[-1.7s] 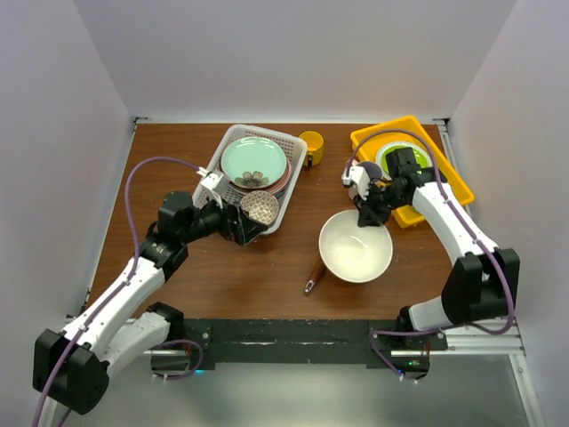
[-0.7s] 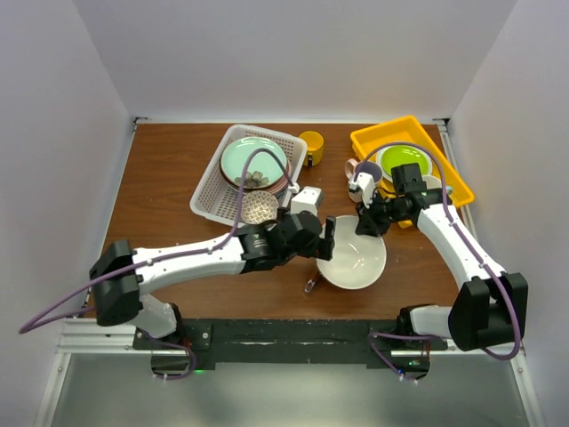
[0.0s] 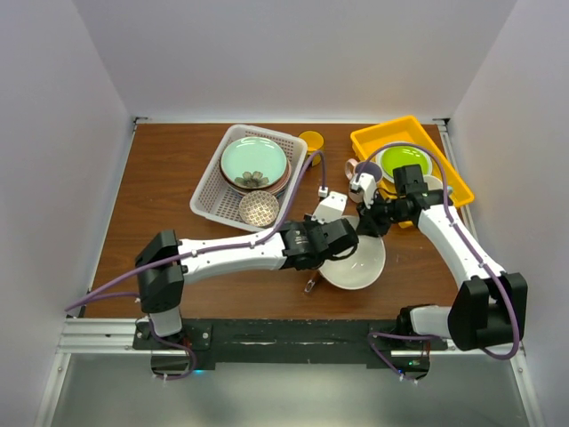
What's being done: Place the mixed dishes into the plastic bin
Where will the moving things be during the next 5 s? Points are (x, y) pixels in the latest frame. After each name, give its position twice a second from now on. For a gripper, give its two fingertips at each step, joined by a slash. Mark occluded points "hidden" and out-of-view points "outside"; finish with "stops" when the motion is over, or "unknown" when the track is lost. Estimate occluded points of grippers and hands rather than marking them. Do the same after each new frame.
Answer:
large cream bowl: (349, 253) (330, 246) (310, 239) (291, 220) (271, 190) (261, 166) (258, 150) (256, 149) (256, 149) (256, 149) (260, 146)
robot's left gripper: (315, 238)/(317, 238) (299, 237)/(301, 239) (282, 224)/(283, 225) (259, 204)/(261, 205) (238, 183)/(240, 183) (227, 163)/(228, 162) (225, 150)/(227, 150) (225, 152)/(227, 151) (226, 152)/(228, 152) (226, 152)/(228, 152) (225, 134)/(236, 130)
robot's right gripper: (356, 232)/(357, 230) (347, 242)/(353, 223) stops

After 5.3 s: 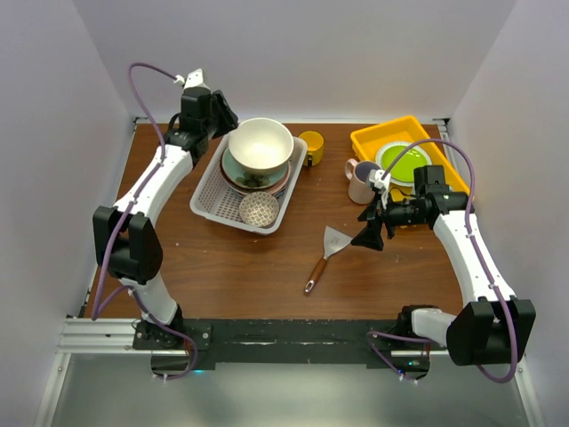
robot's left gripper: (222, 123)/(236, 117) (216, 118)/(234, 111) (210, 132)/(235, 130) (200, 175)/(227, 183) (202, 191)/(229, 201) stops
robot's right gripper: (351, 241)/(357, 219) (351, 241)/(357, 219) (352, 241)/(358, 219) (353, 240)/(360, 218) (359, 223)/(366, 198) (362, 210)/(368, 182) (363, 199)/(367, 170) (360, 202)/(361, 174) (358, 197)/(361, 174) (357, 196)/(359, 180) (357, 188)/(357, 183)

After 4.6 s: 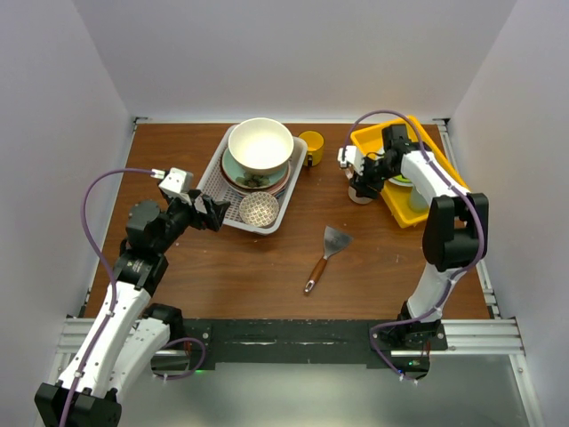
pale pink mug: (363, 181) (361, 180) (358, 179) (357, 185) (346, 185) (325, 199) (312, 232) (315, 248) stops
robot's left gripper: (200, 191)/(229, 201) (200, 191)/(229, 201) (200, 191)/(229, 202) (200, 191)/(229, 202) (200, 191)/(229, 202) (209, 193)/(236, 207) (232, 203)/(252, 214) (263, 216)/(286, 224) (277, 219)/(305, 228) (284, 220)/(314, 232) (285, 220)/(315, 234)
robot's right gripper: (357, 196)/(359, 181) (357, 188)/(357, 184) (357, 189)/(357, 187) (356, 193)/(356, 191) (350, 194)/(350, 192) (332, 206)/(331, 204) (324, 246)/(322, 244) (326, 262)/(325, 260) stops

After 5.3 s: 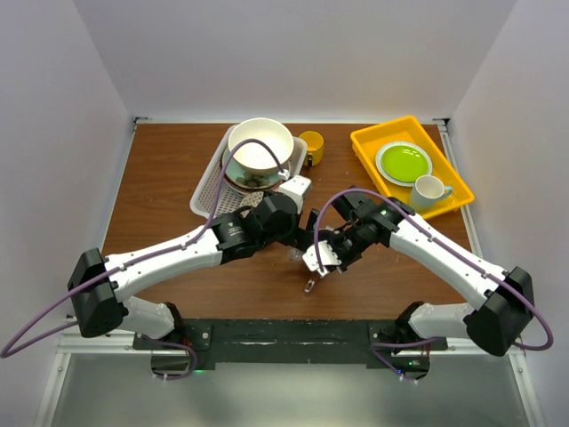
pale pink mug: (317, 249) (316, 249) (316, 248) (316, 248) (302, 241) (274, 219) (243, 197) (222, 186) stops
robot's left gripper: (284, 220)/(314, 234) (287, 222)/(314, 237) (307, 229)/(318, 236) (316, 234)/(317, 235) (299, 233)/(300, 234) (264, 204)/(265, 204) (217, 179)/(218, 179) (208, 177)/(210, 177) stops
robot's right gripper: (328, 264)/(327, 262) (328, 264)/(327, 262) (328, 263)/(327, 261) (327, 263)/(326, 261) (333, 254)/(327, 235) (339, 252)/(336, 225) (343, 250)/(342, 222) stops

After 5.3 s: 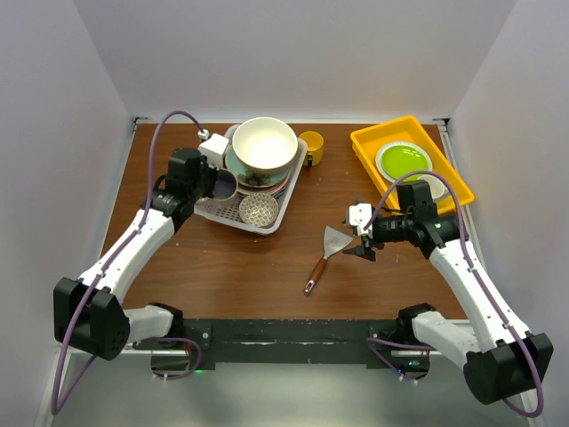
pale pink mug: (219, 189) (221, 192) (223, 196) (224, 197) stops
robot's left gripper: (210, 176)/(211, 176) (212, 179)/(213, 180) (216, 182)/(217, 182) (216, 182)/(219, 184) (213, 174)/(221, 178) (201, 161)/(219, 168) (191, 163)/(218, 172) (182, 170)/(213, 179) (179, 179)/(210, 186) stops
robot's right gripper: (343, 251)/(342, 223) (343, 251)/(342, 223) (343, 251)/(342, 223) (343, 251)/(342, 223) (343, 251)/(342, 223) (343, 251)/(343, 223) (343, 250)/(343, 222) (340, 245)/(342, 218) (325, 198)/(335, 178) (322, 149)/(342, 147) (315, 142)/(331, 143)

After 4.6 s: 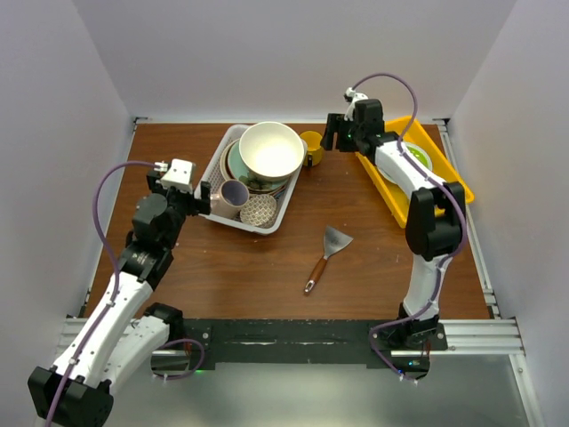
yellow mug with black handle: (311, 148) (311, 148) (314, 152) (325, 148) (326, 125) (306, 127) (280, 137) (272, 141) (271, 146) stops
robot's right gripper: (321, 144)/(341, 144) (316, 146)/(331, 147) (328, 144)/(329, 144) (341, 143)/(342, 143) (343, 115)/(344, 115) (319, 112)/(320, 112) (290, 128)/(290, 128) (283, 130)/(283, 130) (282, 136)/(282, 135) stops

